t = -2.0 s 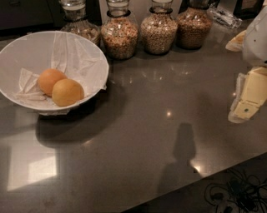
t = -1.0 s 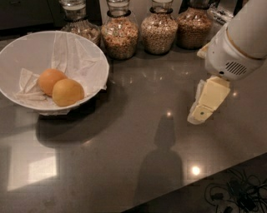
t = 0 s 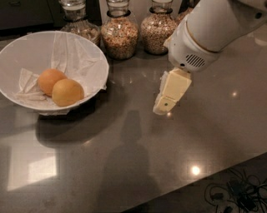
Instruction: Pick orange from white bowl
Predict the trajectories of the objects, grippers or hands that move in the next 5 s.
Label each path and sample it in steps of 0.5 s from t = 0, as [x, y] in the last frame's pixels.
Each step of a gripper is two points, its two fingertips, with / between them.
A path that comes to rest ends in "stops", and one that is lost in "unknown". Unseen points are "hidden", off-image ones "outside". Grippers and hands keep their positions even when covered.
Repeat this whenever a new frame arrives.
robot gripper: [159, 112]/[165, 45] [133, 105]/[145, 42] [108, 97]/[124, 38] [91, 90]/[109, 36] [88, 91]/[107, 37] [70, 94]/[91, 43] [64, 95]/[85, 45] [61, 98]/[82, 50] [57, 102]/[80, 55] [60, 102]/[81, 54] [62, 102]/[82, 54]

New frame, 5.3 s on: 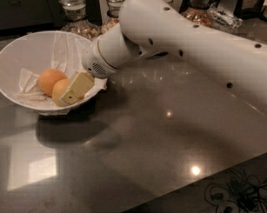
robot gripper: [64, 102]/[83, 54] [65, 102]/[84, 53] [68, 102]/[87, 53] [67, 102]/[86, 54] [67, 99]/[83, 54] [61, 97]/[75, 55] [56, 99]/[70, 59] [58, 100]/[71, 62] [60, 101]/[72, 66] [61, 102]/[72, 69] [62, 104]/[72, 74]

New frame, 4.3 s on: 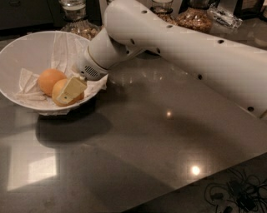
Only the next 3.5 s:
yellowish orange: [68, 93] [68, 93] [68, 92] [69, 92] [70, 89] [68, 78] [67, 68] [65, 61]
robot gripper: [61, 102]/[72, 68] [62, 103]/[72, 72] [62, 104]/[72, 77] [63, 105]/[72, 80] [64, 103]/[70, 81] [63, 94]/[70, 69] [62, 85]/[69, 58] [61, 79]/[69, 50]

